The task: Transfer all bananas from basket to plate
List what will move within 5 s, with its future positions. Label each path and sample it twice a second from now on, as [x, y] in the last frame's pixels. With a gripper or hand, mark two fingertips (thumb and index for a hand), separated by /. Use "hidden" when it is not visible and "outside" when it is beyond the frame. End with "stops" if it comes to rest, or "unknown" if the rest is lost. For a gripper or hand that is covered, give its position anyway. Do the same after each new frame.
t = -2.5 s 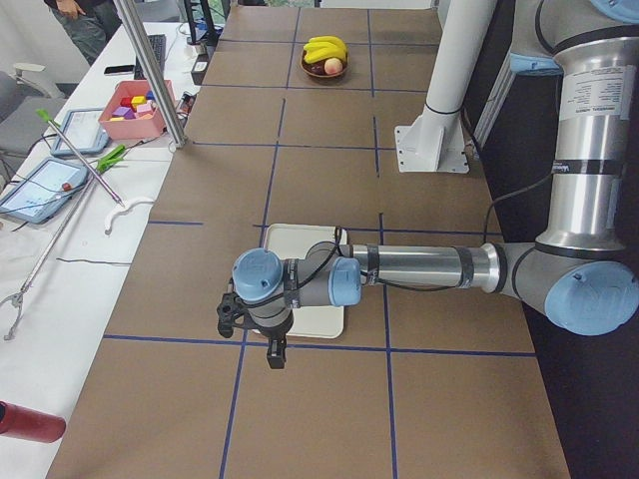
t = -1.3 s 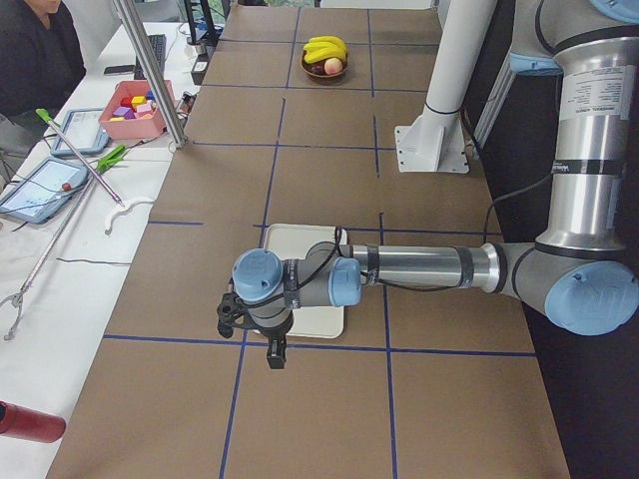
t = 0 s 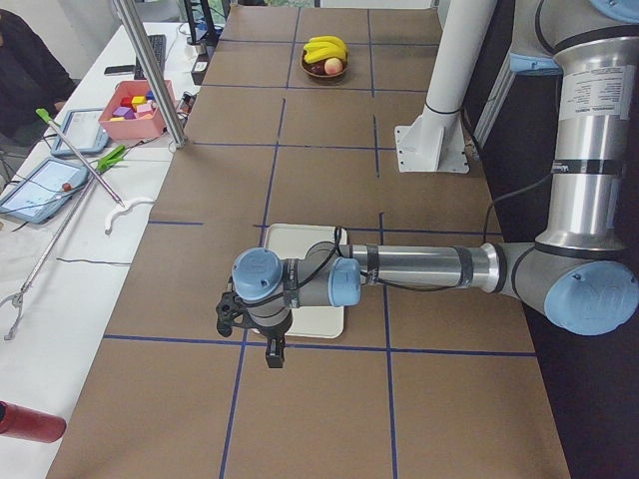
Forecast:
human hand on the left: [63, 103]/[66, 106] [70, 86]/[74, 91] [78, 70]/[82, 76] [87, 63]/[93, 69] [99, 66]/[105, 72] [111, 70]/[118, 74] [116, 71]/[122, 75] [108, 70]/[112, 74] [111, 70]/[116, 74] [115, 70]/[120, 74] [118, 70]/[124, 73]
robot's left gripper: [280, 359]/[283, 321] [279, 357]/[282, 320] [279, 357]/[282, 320] [281, 360]/[284, 322] [280, 361]/[283, 323] [280, 360]/[283, 323] [279, 360]/[283, 323] [279, 360]/[283, 323] [279, 360]/[282, 322] [277, 358]/[281, 321] [265, 332]/[268, 297]
robot's right gripper: outside [301, 2]/outside [307, 18]/[305, 11] [323, 34]/[320, 25] [331, 46]/[328, 37] [335, 53]/[332, 44] [335, 55]/[333, 46] [334, 55]/[332, 47] [334, 52]/[333, 48] [335, 40]/[334, 37] [325, 53]/[324, 50]

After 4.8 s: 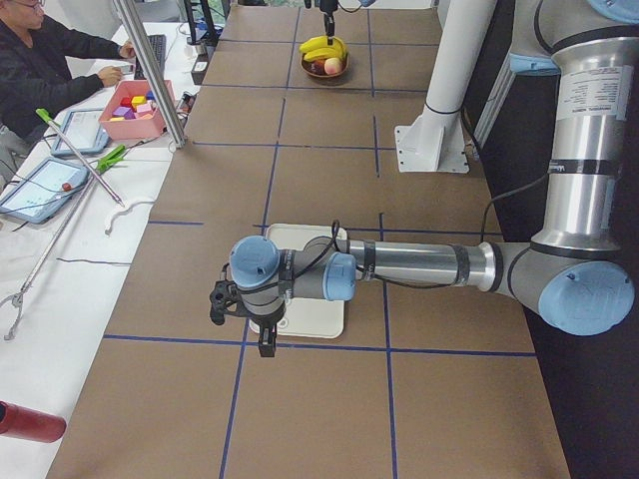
yellow banana: [323, 44] [319, 62] [316, 79] [316, 95] [328, 101] [332, 104] [332, 105] [330, 105] [328, 106] [313, 141] [298, 198]
human hand on the left: [117, 70]/[123, 74] [119, 71]/[125, 72] [121, 72]/[128, 71] [123, 73]/[130, 70] [123, 73]/[130, 70] [123, 73]/[130, 70] [123, 72]/[131, 69] stops
robot's left gripper: [272, 348]/[275, 312] [259, 301]/[260, 269] [265, 227]/[261, 199] [284, 156]/[274, 130] [302, 118]/[292, 94] [316, 114]/[306, 91] [320, 112]/[311, 89] [319, 108]/[313, 92] [316, 106]/[313, 97] [301, 130]/[298, 121] [287, 216]/[285, 206]
robot's right gripper: [330, 43]/[329, 40] [317, 68]/[317, 66] [316, 87]/[317, 87] [322, 92]/[322, 94] [332, 97]/[331, 100] [336, 100]/[335, 102] [336, 100]/[335, 103] [336, 100]/[335, 103] [337, 94]/[336, 101] [334, 87]/[334, 95] [321, 75]/[323, 78]

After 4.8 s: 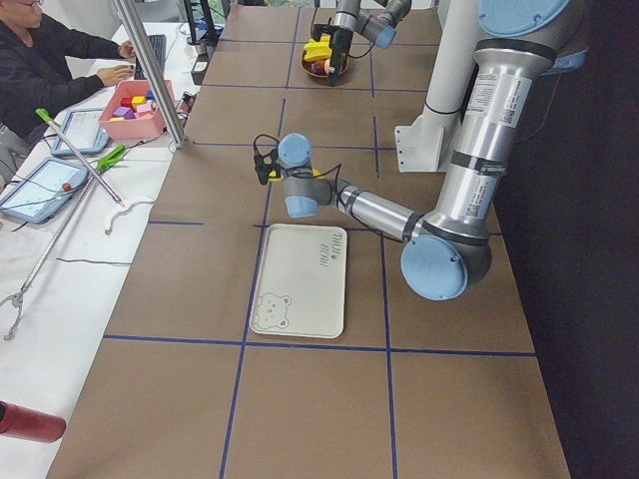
yellow banana: [298, 177] [299, 227] [301, 277] [301, 304] stops
robot's left gripper: [289, 176]/[286, 166] [288, 259]/[287, 249] [290, 293]/[289, 283] [290, 310]/[289, 286] [290, 298]/[289, 271] [290, 283]/[288, 256] [289, 280]/[288, 253] stops
robot's right gripper: [329, 79]/[330, 85] [314, 73]/[315, 70] [311, 60]/[308, 50] [304, 44]/[301, 34] [306, 28]/[301, 18] [323, 22]/[320, 14] [333, 27]/[333, 21] [338, 39]/[338, 32] [338, 41]/[338, 34] stops

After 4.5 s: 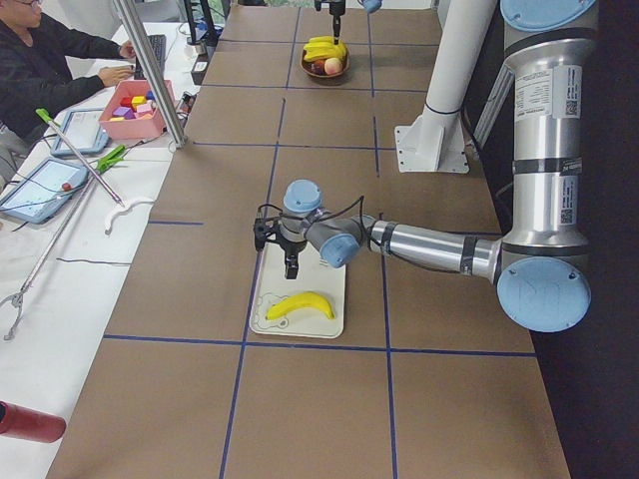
yellow banana: [329, 42] [328, 38] [327, 34] [318, 27] [314, 35] [320, 73] [325, 89] [329, 93] [328, 98] [318, 104] [309, 110]
robot's left gripper: [288, 275]/[287, 248] [288, 275]/[287, 248] [288, 273]/[287, 246] [289, 266]/[288, 239] [281, 217]/[276, 190] [294, 145]/[285, 119] [308, 113]/[301, 88] [315, 105]/[308, 79] [320, 102]/[315, 82] [318, 97]/[317, 88] [305, 108]/[303, 100]
robot's right gripper: [336, 42]/[336, 37] [336, 42]/[336, 39] [335, 33]/[335, 30] [332, 11]/[331, 10] [314, 32]/[314, 32] [322, 73]/[322, 73] [333, 91]/[332, 91] [335, 94]/[333, 94] [335, 94]/[334, 95] [336, 92]/[333, 92] [333, 75]/[329, 77]

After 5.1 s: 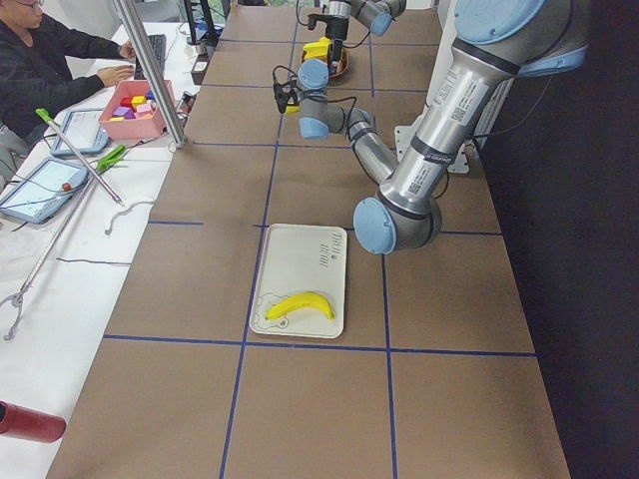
yellow banana: [308, 111] [311, 171] [315, 230] [314, 264] [310, 268] stops
robot's left gripper: [301, 113]/[299, 105] [294, 179]/[292, 171] [303, 252]/[302, 244] [304, 266]/[302, 257] [303, 268]/[300, 244] [297, 249]/[294, 226] [293, 239]/[291, 217] [292, 235]/[289, 213] stops
robot's right gripper: [331, 71]/[327, 73] [311, 51]/[311, 48] [308, 42]/[306, 34] [308, 38]/[306, 29] [311, 36]/[308, 26] [323, 32]/[318, 23] [332, 35]/[329, 27] [331, 38]/[331, 31] [330, 41]/[331, 34] stops

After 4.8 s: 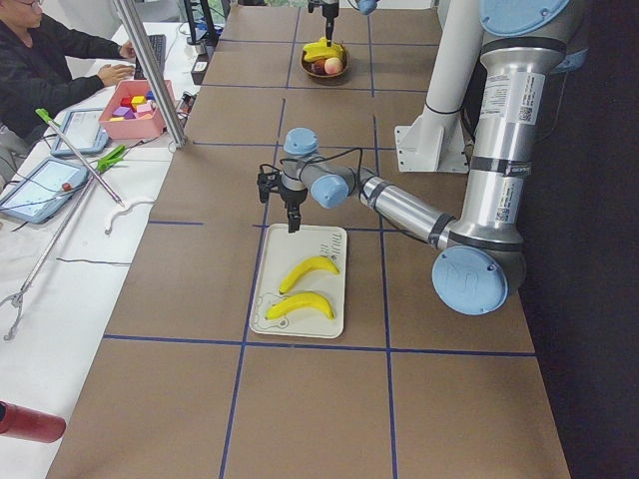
yellow banana: [323, 48] [323, 48] [323, 48] [323, 46] [322, 42] [320, 35] [319, 21] [309, 38] [316, 67] [322, 83] [327, 88]
robot's left gripper: [291, 231]/[288, 209] [291, 231]/[288, 209] [291, 231]/[288, 209] [291, 231]/[288, 209] [291, 230]/[288, 208] [291, 228]/[288, 206] [291, 227]/[288, 204] [288, 206]/[283, 183] [291, 156]/[284, 131] [305, 115]/[298, 89] [319, 104]/[312, 79]
robot's right gripper: [329, 44]/[330, 38] [330, 45]/[331, 40] [330, 46]/[331, 40] [330, 45]/[331, 42] [330, 45]/[330, 42] [325, 30]/[326, 28] [325, 17]/[325, 16] [314, 34]/[313, 33] [319, 65]/[318, 64] [335, 86]/[333, 86] [339, 91]/[337, 91]

